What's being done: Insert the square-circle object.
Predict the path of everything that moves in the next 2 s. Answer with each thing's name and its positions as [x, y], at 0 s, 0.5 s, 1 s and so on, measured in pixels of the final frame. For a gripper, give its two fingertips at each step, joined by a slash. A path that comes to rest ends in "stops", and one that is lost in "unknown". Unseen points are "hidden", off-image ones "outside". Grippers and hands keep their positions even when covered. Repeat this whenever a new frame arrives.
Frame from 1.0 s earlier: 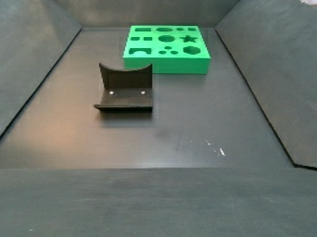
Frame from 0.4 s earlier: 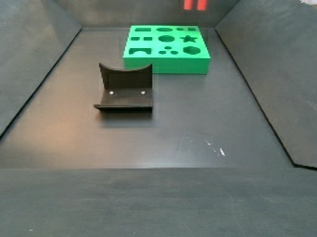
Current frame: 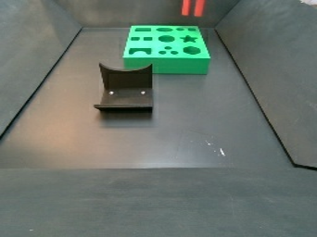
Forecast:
red two-pronged square-circle peg: [194, 3] [190, 8] [189, 12] [188, 16] [187, 20]
robot gripper: outside [178, 5]/[202, 5] [178, 8]/[201, 8] [177, 12]/[200, 12] [176, 18]/[199, 18]

